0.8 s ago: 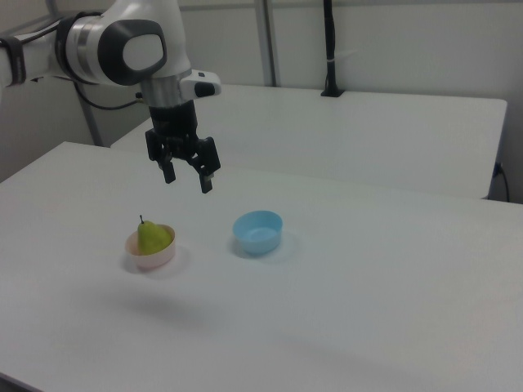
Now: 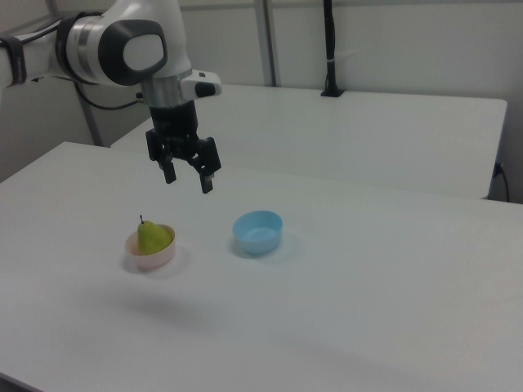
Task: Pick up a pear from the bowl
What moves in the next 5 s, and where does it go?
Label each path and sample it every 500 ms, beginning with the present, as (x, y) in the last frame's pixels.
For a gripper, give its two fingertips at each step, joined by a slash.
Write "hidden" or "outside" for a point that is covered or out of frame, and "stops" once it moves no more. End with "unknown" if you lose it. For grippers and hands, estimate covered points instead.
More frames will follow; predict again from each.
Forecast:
green pear: (153, 239) (153, 239) (153, 239) (152, 240) (151, 240) (160, 237) (177, 230) (189, 231) (193, 243) (197, 254) (199, 260)
gripper: (208, 191)/(175, 183) (185, 188)/(151, 183) (164, 211)/(132, 208) (165, 232)/(135, 233) (165, 240)/(141, 242) (161, 234)/(137, 236) (171, 218)/(145, 220) (205, 239)/(178, 240) (212, 258)/(185, 259) (218, 240)/(182, 241) (197, 196)/(165, 192)

